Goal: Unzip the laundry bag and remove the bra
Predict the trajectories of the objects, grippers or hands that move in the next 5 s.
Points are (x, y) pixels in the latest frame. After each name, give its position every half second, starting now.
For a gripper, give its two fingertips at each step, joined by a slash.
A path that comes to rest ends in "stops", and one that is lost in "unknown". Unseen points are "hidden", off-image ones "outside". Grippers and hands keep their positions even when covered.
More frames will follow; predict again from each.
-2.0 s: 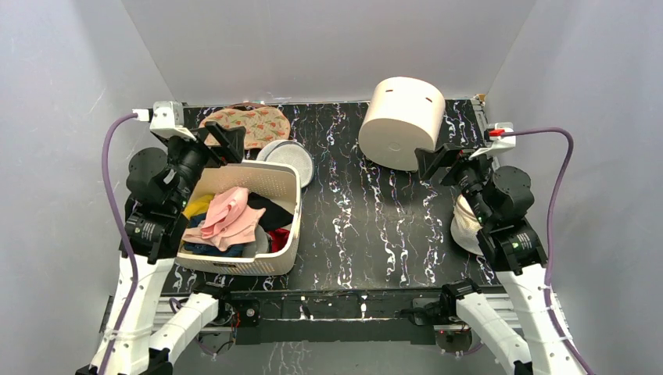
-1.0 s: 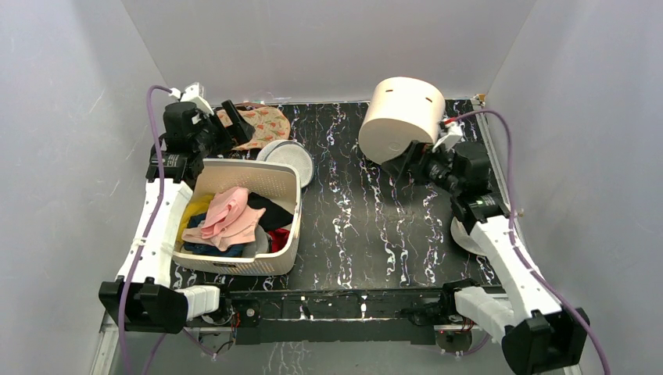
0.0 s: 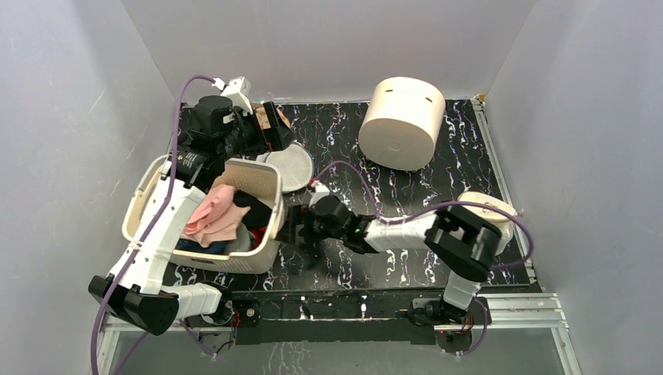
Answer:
peach floral laundry bag: (243, 127) (243, 127) (243, 127) (243, 127) (243, 127) (249, 127) (274, 131) (318, 151) (339, 180) stops
white round mesh bag with grey trim: (285, 166) (285, 166) (285, 166) (285, 166) (285, 166) (285, 167) (288, 174) (295, 193) (295, 206) stops
cream laundry basket of clothes: (205, 214) (176, 207) (176, 207) (174, 206) stops
robot's left gripper: (267, 139)/(295, 135) (267, 144)/(296, 141) (268, 128)/(298, 125) (277, 121)/(298, 124) (277, 131)/(299, 133) (288, 137)/(290, 137) (321, 152)/(321, 152) (342, 179)/(342, 179) (320, 176)/(347, 192) (241, 162)/(276, 163) (243, 172)/(275, 169)
robot's right gripper: (276, 236)/(297, 233) (238, 242)/(259, 237) (310, 202)/(334, 196) (343, 212)/(368, 204) (353, 215)/(379, 208) (354, 214)/(380, 207) (353, 213)/(379, 206) (353, 214)/(378, 207) (357, 214)/(383, 208) (348, 210)/(376, 204) (327, 196)/(353, 188)

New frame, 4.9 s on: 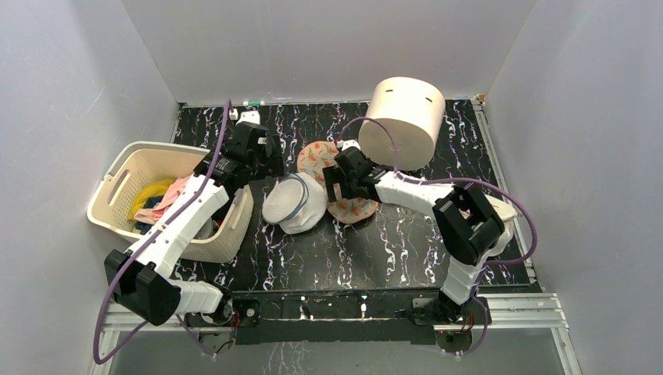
peach floral laundry bag: (339, 182) (354, 200) (359, 210) (361, 212) (362, 213) (366, 213) (365, 213) (364, 213) (364, 213) (364, 217) (360, 225)
white round mesh bag with grey trim: (294, 204) (293, 209) (295, 212) (298, 212) (299, 211) (299, 210) (300, 198) (302, 159) stops
cream laundry basket of clothes: (171, 202) (171, 202) (176, 200) (188, 195) (194, 193) stops
robot's left gripper: (246, 170)/(278, 167) (235, 172)/(267, 168) (252, 170)/(279, 167) (252, 149)/(284, 147) (293, 188)/(320, 193) (303, 225)/(329, 235) (290, 203)/(316, 202) (303, 158)/(329, 155) (309, 206)/(333, 207) (285, 196)/(314, 199) (292, 202)/(319, 209)
robot's right gripper: (332, 195)/(358, 189) (350, 220)/(376, 218) (348, 231)/(373, 230) (351, 235)/(375, 234) (354, 221)/(379, 220) (375, 198)/(402, 199) (371, 203)/(397, 203) (372, 211)/(399, 213) (351, 210)/(377, 211) (321, 204)/(346, 203) (323, 219)/(347, 210)

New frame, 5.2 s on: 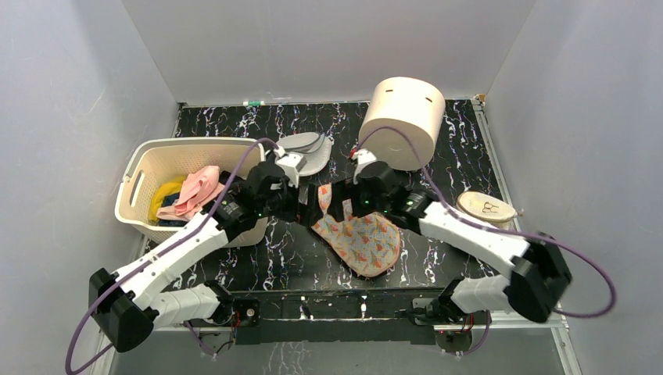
peach floral laundry bag: (357, 230) (355, 227) (353, 225) (355, 221) (347, 207) (333, 195) stops
robot's left gripper: (297, 205)/(323, 215) (347, 249)/(348, 271) (356, 260)/(353, 271) (362, 254)/(362, 255) (359, 222)/(359, 222) (350, 208)/(351, 208) stops
robot's right gripper: (329, 210)/(354, 201) (379, 196)/(408, 195) (395, 190)/(424, 194) (398, 194)/(427, 200) (403, 196)/(431, 202) (367, 223)/(386, 218) (362, 226)/(371, 220) (362, 220)/(371, 215) (361, 211)/(367, 209) (363, 210)/(365, 209) (370, 208)/(370, 208)

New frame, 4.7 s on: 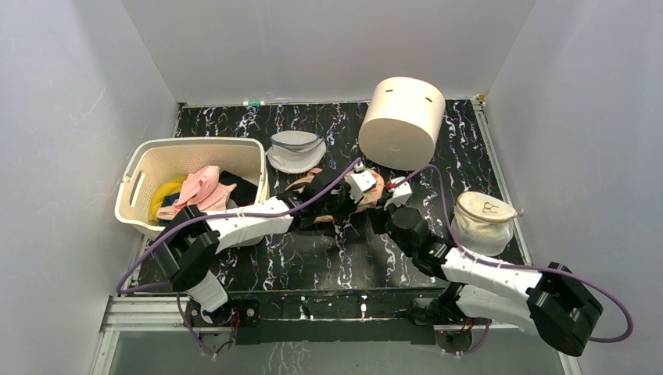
robot's left gripper: (355, 207)/(355, 208) (355, 206)/(355, 207) (352, 208)/(354, 211) (359, 210)/(366, 225) (357, 211)/(359, 214) (360, 219)/(360, 219) (362, 219)/(362, 219) (359, 214)/(362, 224) (358, 212)/(365, 234) (360, 216)/(368, 244) (358, 220)/(361, 228)
robot's right gripper: (368, 208)/(368, 208) (383, 201)/(383, 201) (378, 206)/(378, 206) (367, 218)/(367, 218) (366, 219)/(366, 219) (373, 217)/(373, 217) (389, 212)/(389, 212) (384, 213)/(384, 213) (371, 225)/(371, 225) stops

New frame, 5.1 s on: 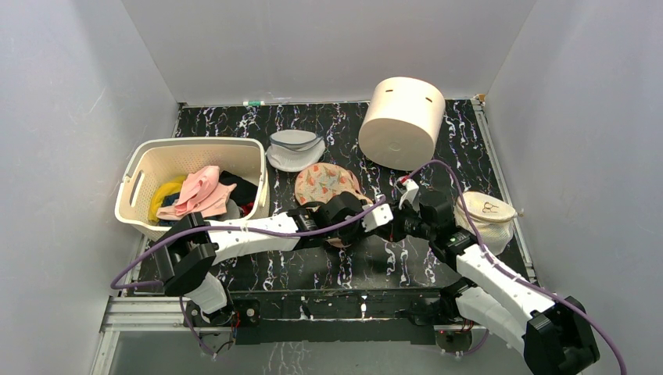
peach floral laundry bag: (334, 205) (334, 202) (336, 200) (339, 203) (341, 209) (343, 208) (352, 204) (356, 204) (357, 209) (354, 213) (353, 213)
robot's left gripper: (358, 219)/(362, 230) (361, 223)/(361, 223) (361, 223)/(361, 223) (359, 222)/(362, 237) (360, 220)/(365, 243) (359, 224)/(360, 228) (359, 225)/(359, 225) (357, 221)/(358, 226) (356, 214)/(361, 237) (355, 219)/(357, 225) (356, 220)/(356, 221)
robot's right gripper: (369, 228)/(369, 228) (374, 223)/(374, 223) (380, 217)/(380, 217) (376, 221)/(376, 221) (369, 228)/(369, 228) (369, 227)/(369, 227) (373, 225)/(373, 225) (381, 219)/(381, 219) (367, 223)/(367, 223) (362, 226)/(362, 226) (369, 220)/(369, 220)

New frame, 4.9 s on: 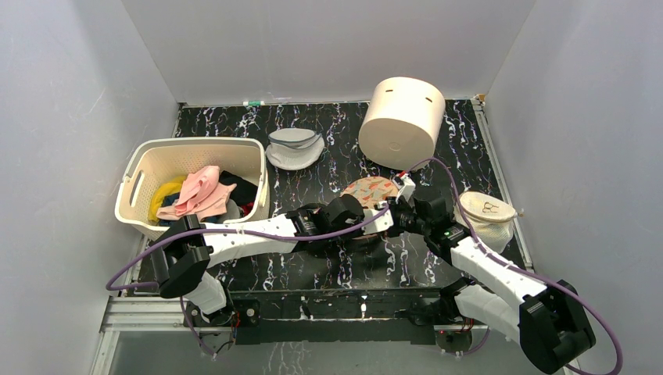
peach floral laundry bag: (353, 213) (353, 212) (348, 220) (344, 223) (345, 222) (345, 220) (335, 224) (325, 223) (322, 222) (326, 218) (331, 211)
robot's right gripper: (363, 225)/(363, 225) (383, 213)/(383, 213) (381, 217)/(381, 217) (361, 225)/(361, 225) (358, 223)/(358, 223) (376, 217)/(376, 217) (383, 217)/(383, 217) (366, 227)/(366, 227) (360, 228)/(360, 228) (375, 221)/(375, 221) (379, 217)/(379, 217)

